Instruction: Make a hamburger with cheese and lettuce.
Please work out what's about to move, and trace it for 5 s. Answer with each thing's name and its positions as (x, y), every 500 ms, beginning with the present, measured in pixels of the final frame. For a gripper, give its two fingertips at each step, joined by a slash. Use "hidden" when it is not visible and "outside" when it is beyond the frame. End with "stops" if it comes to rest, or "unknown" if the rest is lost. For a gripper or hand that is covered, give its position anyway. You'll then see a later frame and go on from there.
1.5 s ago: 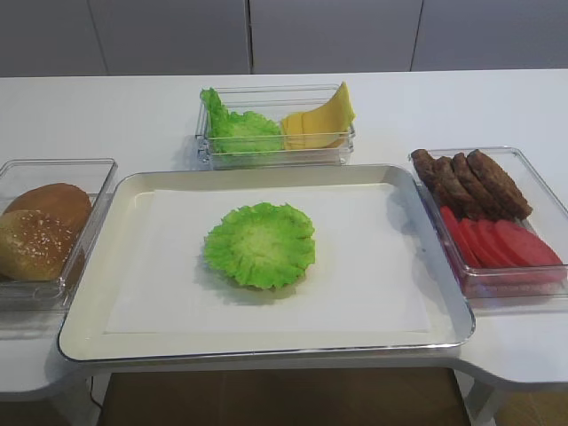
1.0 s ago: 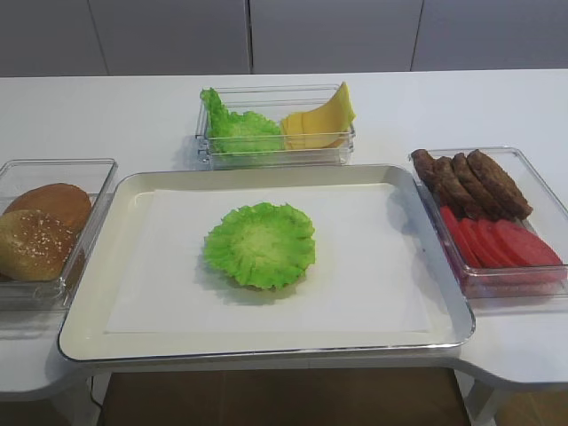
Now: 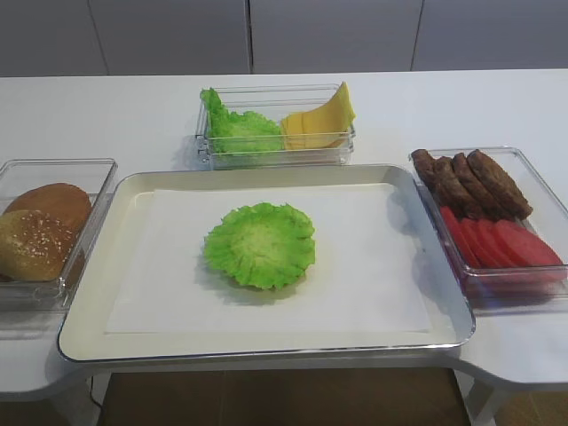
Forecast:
robot's right gripper: outside outside (524, 151)/outside (442, 180)/(491, 182) (433, 213)/(480, 213) (430, 227)/(476, 226) (426, 235)/(471, 234) (423, 231)/(467, 230) (420, 228)/(464, 226) (428, 230)/(467, 228) (432, 229)/(467, 227)

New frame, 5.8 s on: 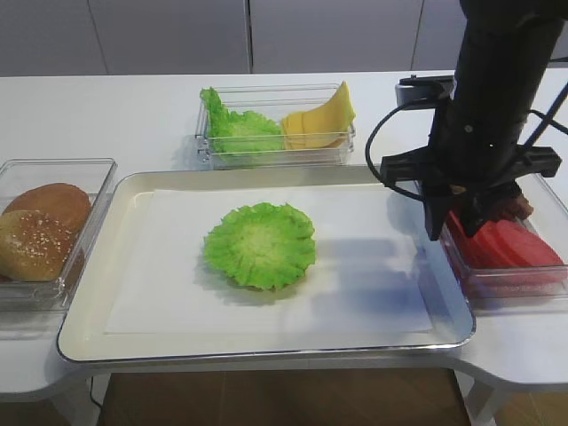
red tomato slice: (460, 241) (461, 241) (459, 233) (445, 211) (425, 186) (393, 185) (359, 176) (331, 178) (303, 195) (300, 198) (300, 199)
robot's right gripper: (433, 233)/(465, 231) (448, 229)/(458, 228) (451, 229)/(460, 228) (446, 193)/(454, 192) (421, 160)/(429, 160) (389, 166)/(397, 166) (359, 160)/(366, 159) (317, 172)/(324, 172) (294, 176)/(302, 175) (297, 177)/(304, 176) (298, 182)/(305, 181)

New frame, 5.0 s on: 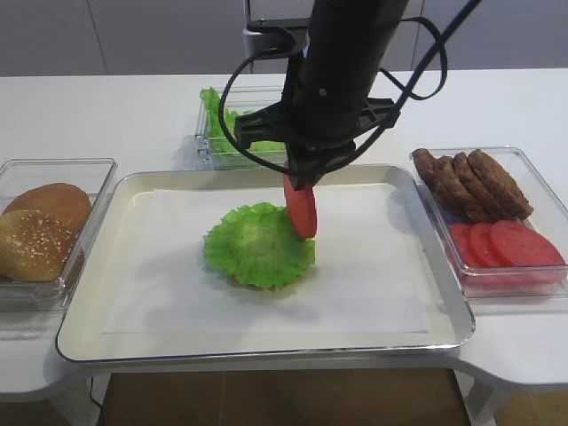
red tomato slice: (300, 199) (299, 199) (297, 201) (295, 204) (294, 208) (292, 212) (286, 217) (258, 241) stops
robot's right gripper: (298, 182)/(305, 181) (296, 183)/(303, 182) (296, 184)/(303, 182) (287, 189)/(297, 187) (282, 192)/(296, 189) (271, 196)/(295, 192) (263, 199)/(287, 195) (254, 200)/(290, 195) (249, 219)/(287, 214) (285, 220)/(319, 211) (322, 149)/(358, 137)

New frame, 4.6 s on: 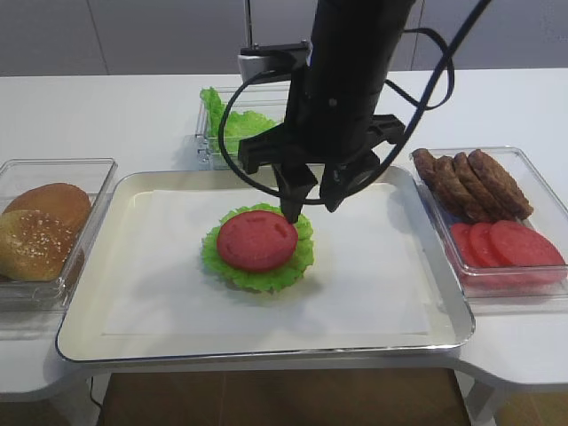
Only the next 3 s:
robot's right gripper: (288, 216)/(322, 207) (328, 137)/(364, 125) (450, 73)/(495, 53) outside stops

